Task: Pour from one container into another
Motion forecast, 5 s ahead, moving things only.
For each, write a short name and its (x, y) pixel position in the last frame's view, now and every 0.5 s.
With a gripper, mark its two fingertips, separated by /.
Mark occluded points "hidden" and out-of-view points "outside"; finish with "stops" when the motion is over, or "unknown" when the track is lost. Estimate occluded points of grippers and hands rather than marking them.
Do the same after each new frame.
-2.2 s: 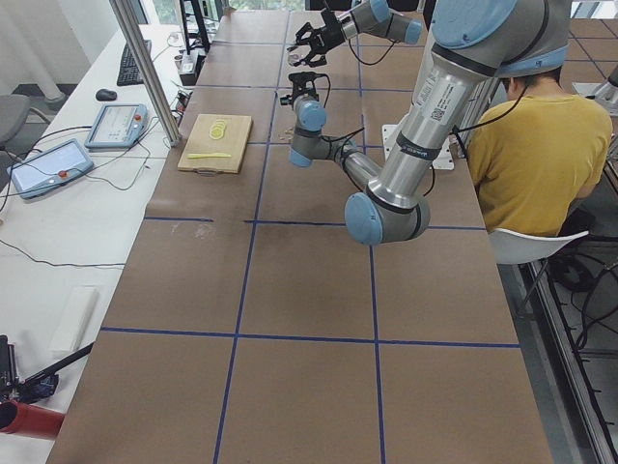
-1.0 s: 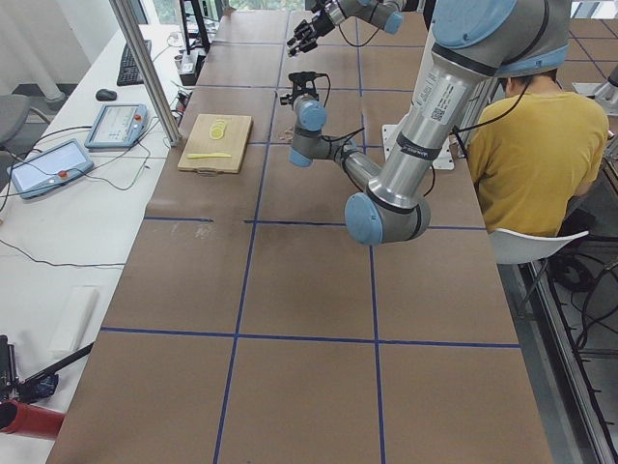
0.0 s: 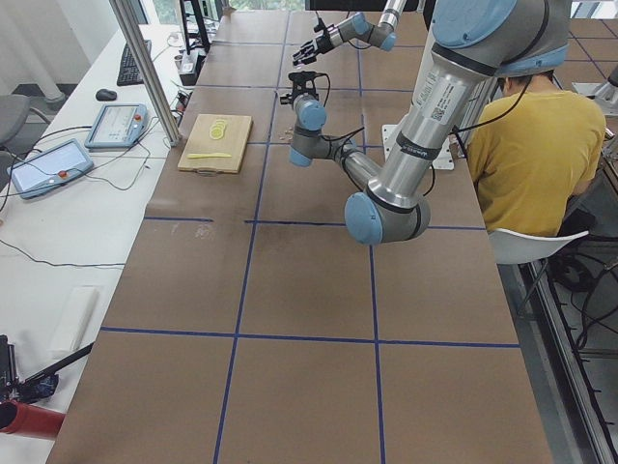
small clear glass cup: (296, 60) (300, 69) (304, 77) (308, 81) stops
robot's right gripper: (293, 67)/(293, 61) (299, 78)/(299, 72) (304, 84)/(304, 78) (305, 85)/(305, 79) (306, 86)/(305, 80) (307, 87)/(306, 79) (307, 83)/(306, 72) (297, 71)/(295, 60) (279, 53)/(277, 39) (274, 26)/(271, 12) (294, 4)/outside

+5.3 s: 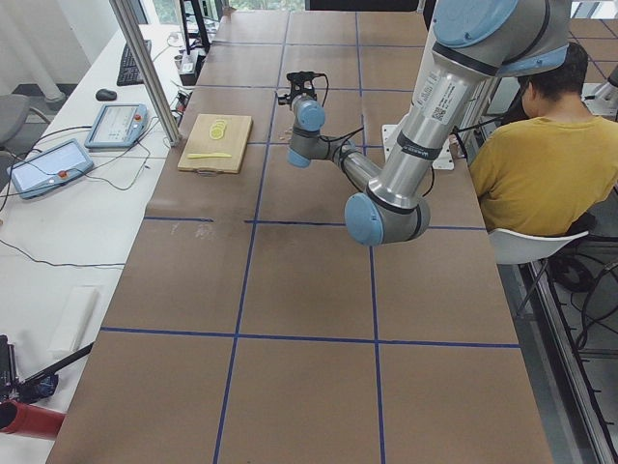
metal jigger: hidden hidden hidden (275, 116) (276, 127) (274, 130) (272, 132) (269, 154) (267, 176) (270, 189) (274, 194)
robot's left gripper: (290, 95)/(296, 95) (283, 93)/(289, 93) (271, 99)/(277, 99) (274, 125)/(279, 123) (268, 132)/(273, 129) (259, 132)/(263, 128) (268, 137)/(271, 132) (263, 161)/(265, 156) (262, 183)/(263, 179) (269, 190)/(270, 185) (269, 193)/(270, 187)

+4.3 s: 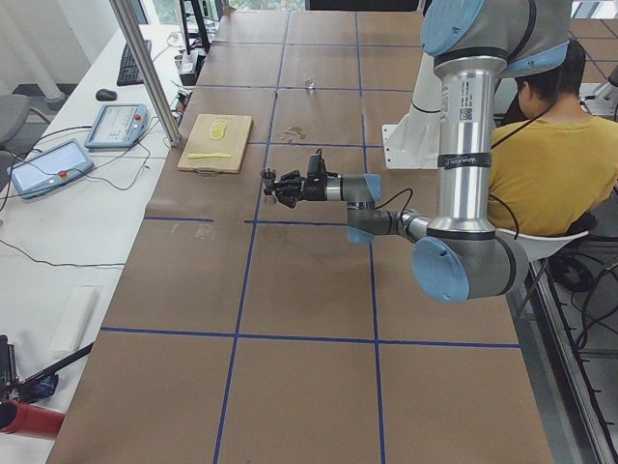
metal jigger: (268, 187) (273, 192) (277, 198) (283, 202) (290, 206) (296, 211) (301, 214) (305, 216) stops
robot's left gripper: (264, 192)/(265, 187) (270, 189)/(271, 184) (271, 202)/(272, 197) (280, 205)/(280, 200) (288, 210)/(289, 205) (291, 218)/(292, 213) (298, 220)/(299, 215) (302, 221)/(303, 217) stops

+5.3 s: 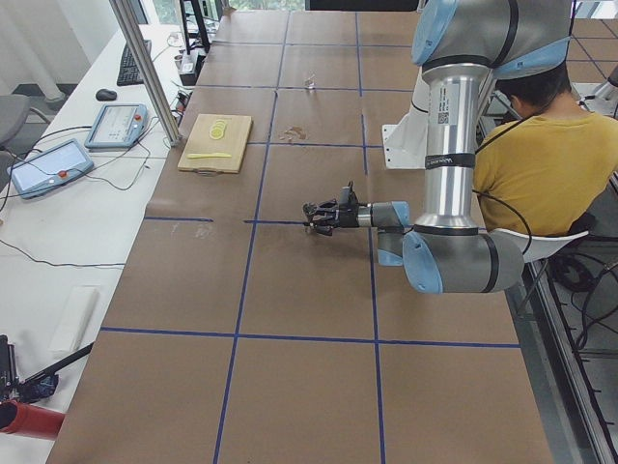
robot's left gripper: (303, 223)/(306, 214) (304, 222)/(307, 208) (303, 217)/(308, 195) (302, 204)/(308, 182) (301, 185)/(310, 165) (308, 140)/(321, 122) (304, 102)/(319, 89) (271, 97)/(289, 89) (226, 137)/(250, 132) (187, 234)/(217, 219) (223, 357)/(244, 325)

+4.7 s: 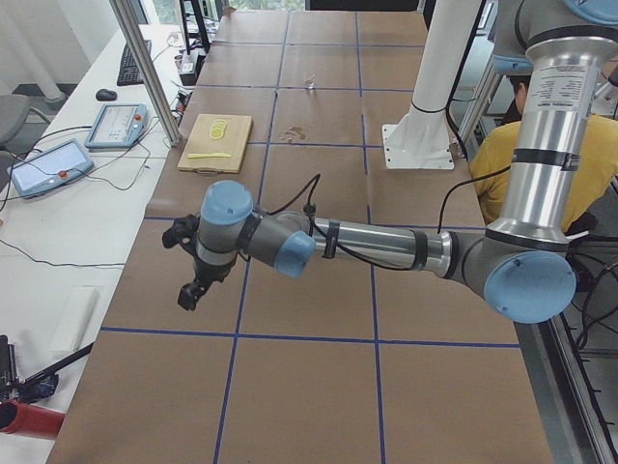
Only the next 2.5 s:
robot's left gripper: (193, 304)/(219, 279) (245, 361)/(261, 327) (254, 337)/(264, 302) (255, 341)/(265, 306) (257, 343)/(267, 308) (261, 346)/(271, 310)

